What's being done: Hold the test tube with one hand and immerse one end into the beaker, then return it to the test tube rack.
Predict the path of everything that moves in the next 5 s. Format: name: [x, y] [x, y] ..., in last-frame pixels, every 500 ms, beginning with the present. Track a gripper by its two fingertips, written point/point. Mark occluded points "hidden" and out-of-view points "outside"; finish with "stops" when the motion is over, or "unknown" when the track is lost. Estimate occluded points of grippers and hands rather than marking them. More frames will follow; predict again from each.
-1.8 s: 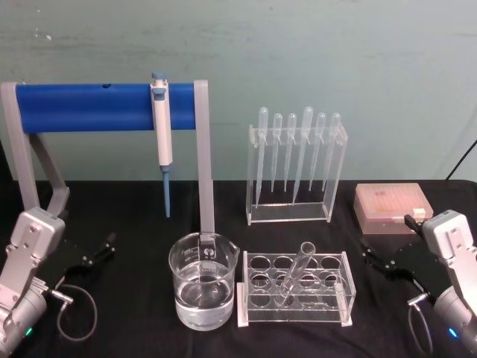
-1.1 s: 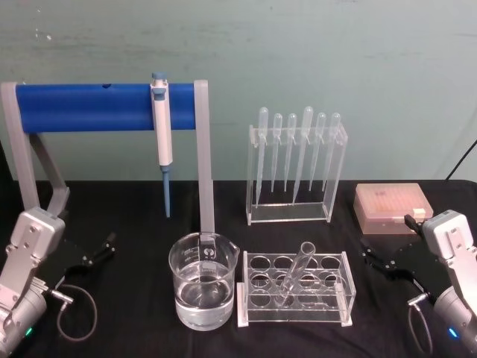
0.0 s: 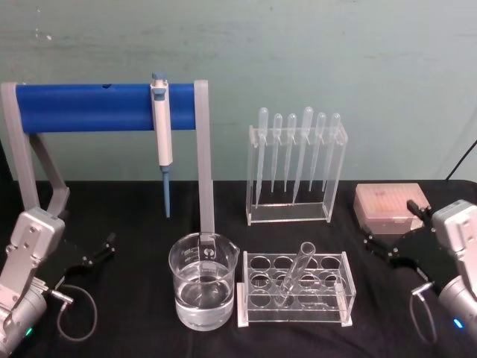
glass test tube: [294, 274] [294, 274] [294, 274] [294, 274] [294, 274] [294, 274] [295, 272] [296, 268] [294, 249] [284, 211] [262, 203]
robot's right gripper: [366, 230]/[409, 206] [364, 244]/[403, 213] [327, 304]/[350, 258] [297, 293]/[315, 246] [283, 284]/[300, 239] [283, 281]/[299, 241] [287, 271]/[295, 249] [290, 266]/[294, 255] [288, 239]/[292, 228] [280, 199]/[284, 188] [240, 167]/[243, 155]

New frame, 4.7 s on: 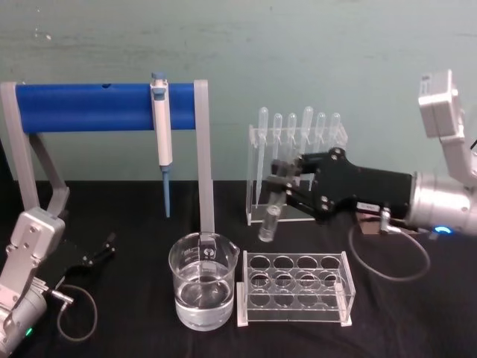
glass test tube: [277, 194] [252, 209] [227, 225] [210, 242] [209, 254] [208, 255] stops
robot's right gripper: [270, 183]/[274, 171] [220, 168]/[224, 156] [203, 200]/[206, 188] [200, 237]/[203, 226] [198, 248]/[201, 237] [198, 245]/[201, 234] [197, 249]/[200, 238] stops

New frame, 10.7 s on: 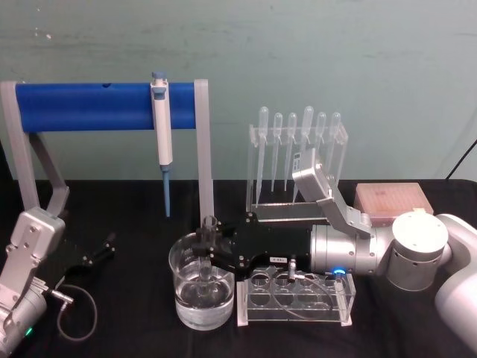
glass test tube: [206, 257] [206, 257] [206, 257] [206, 257] [206, 257] [206, 257] [206, 257] [207, 250] [212, 230] [249, 236] [285, 242]
robot's right gripper: [196, 248]/[199, 238] [196, 248]/[199, 238] [196, 248]/[199, 238] [196, 248]/[199, 238] [196, 248]/[199, 238] [196, 248]/[199, 238] [196, 248]/[199, 238] [197, 241]/[199, 230] [201, 223]/[203, 210] [222, 201]/[224, 188] [283, 231]/[286, 218]

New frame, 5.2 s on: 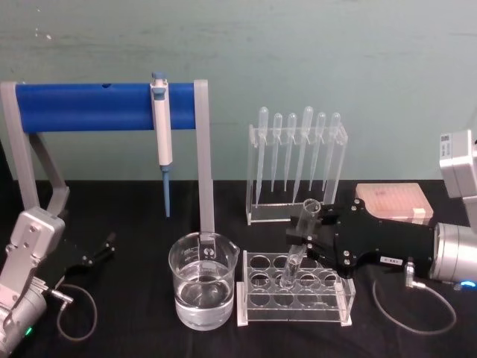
glass test tube: [300, 244] [295, 241] [292, 241] [294, 246] [296, 252] [293, 260] [291, 264] [290, 268] [290, 270] stops
robot's right gripper: [290, 235]/[293, 222] [286, 232]/[289, 220] [282, 231]/[286, 220] [285, 237]/[289, 225] [290, 241]/[294, 230] [286, 251]/[289, 240] [285, 255]/[288, 244] [282, 260]/[285, 249] [281, 262]/[285, 251] [277, 270]/[286, 243] [267, 270]/[282, 218]

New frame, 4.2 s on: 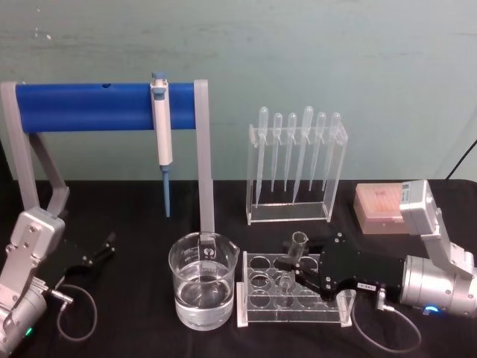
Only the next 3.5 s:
robot's right gripper: [281, 262]/[285, 251] [274, 279]/[289, 234] [266, 255]/[283, 200] [320, 207]/[358, 168] [332, 221]/[376, 200] [326, 221]/[368, 200] stops

